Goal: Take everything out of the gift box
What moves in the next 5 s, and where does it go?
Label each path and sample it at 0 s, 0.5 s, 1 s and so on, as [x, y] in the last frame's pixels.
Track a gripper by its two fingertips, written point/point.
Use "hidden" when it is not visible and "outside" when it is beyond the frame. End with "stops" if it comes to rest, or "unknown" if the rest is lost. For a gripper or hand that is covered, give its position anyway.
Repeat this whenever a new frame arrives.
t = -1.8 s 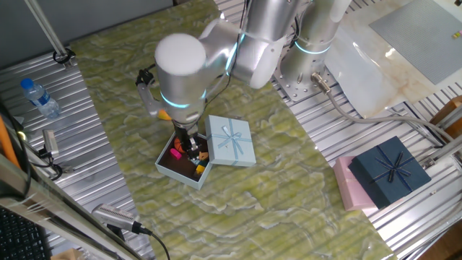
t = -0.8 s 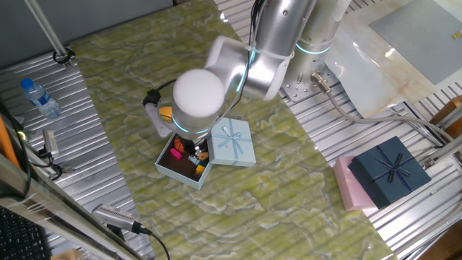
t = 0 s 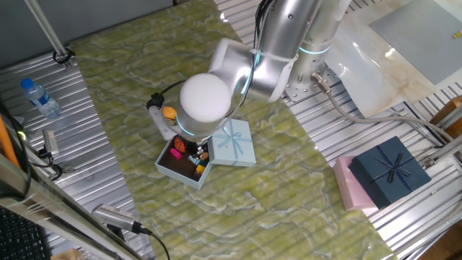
gripper: [192, 152]/[182, 136] [192, 151]/[182, 136] [190, 150]/[181, 135] [190, 150]/[180, 135] [188, 150]/[179, 135] [188, 149]/[179, 134] [189, 151]/[180, 136] [188, 150]/[181, 136] [190, 149]/[182, 135] [191, 151]/[184, 138] [190, 140]/[182, 128]

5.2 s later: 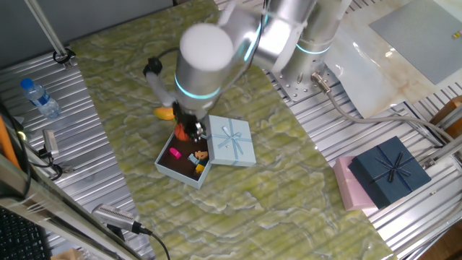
small orange basketball: [183, 131] [185, 118] [187, 110] [185, 110] [185, 112] [185, 114] [185, 114] [184, 117] stops
gripper: [190, 135]/[181, 123] [191, 120]/[182, 109] [193, 113]/[184, 102] [190, 113]/[181, 103] [191, 116]/[183, 106] [190, 117]/[182, 107] [190, 117]/[182, 108] [189, 121]/[181, 111] stops

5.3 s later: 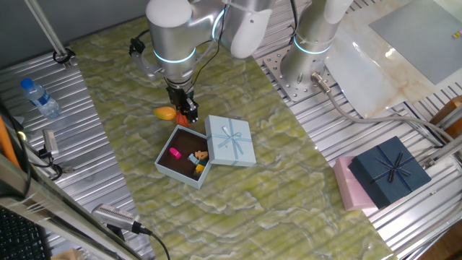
gripper: [190, 121]/[180, 110] [190, 121]/[180, 110] [189, 123]/[179, 111] [193, 122]/[182, 110] [191, 123]/[179, 110] [188, 132]/[177, 119] [188, 141]/[178, 127] [188, 152]/[183, 142] [189, 155]/[185, 145] [191, 155]/[186, 145] [193, 161]/[188, 151]

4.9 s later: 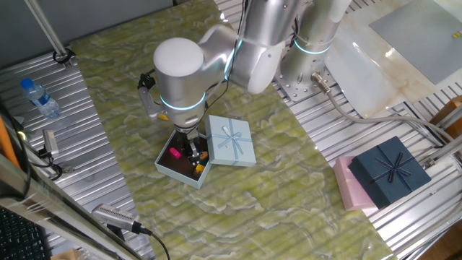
light blue toy: [193, 159] [193, 159] [193, 159] [193, 159] [193, 161] [191, 162] [190, 161] [186, 150] [183, 142] [179, 134] [175, 126]
gripper: [192, 161]/[188, 151] [194, 160]/[189, 151] [192, 158]/[190, 153] [193, 159]/[191, 154] [193, 159]/[191, 154] [192, 157]/[191, 156] [191, 156]/[190, 154] [187, 145]/[186, 143] [185, 131]/[184, 130] [181, 124]/[180, 122] [175, 120]/[174, 118]

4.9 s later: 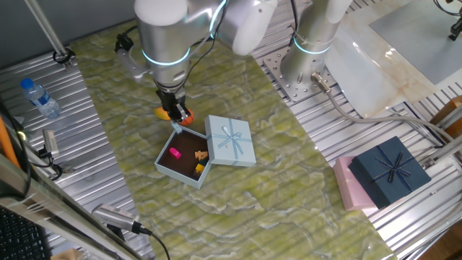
light blue toy: [176, 127] [170, 121] [169, 118] [168, 121] [167, 123] [166, 128] stops
gripper: [176, 121]/[175, 119] [170, 116]/[169, 115] [167, 113]/[166, 112] [167, 117]/[165, 115] [166, 116]/[165, 115] [168, 118]/[164, 114] [172, 121]/[169, 117] [178, 132]/[175, 127] [187, 143]/[184, 138] [192, 152]/[189, 148] [194, 155]/[189, 147]

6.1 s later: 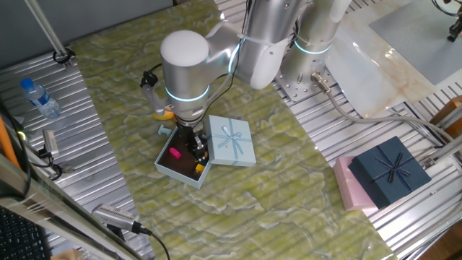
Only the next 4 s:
gripper: [197, 159]/[188, 146] [197, 158]/[188, 145] [197, 158]/[188, 146] [195, 167]/[186, 153] [192, 168]/[189, 163] [192, 168]/[189, 164] [196, 170]/[190, 161] stops

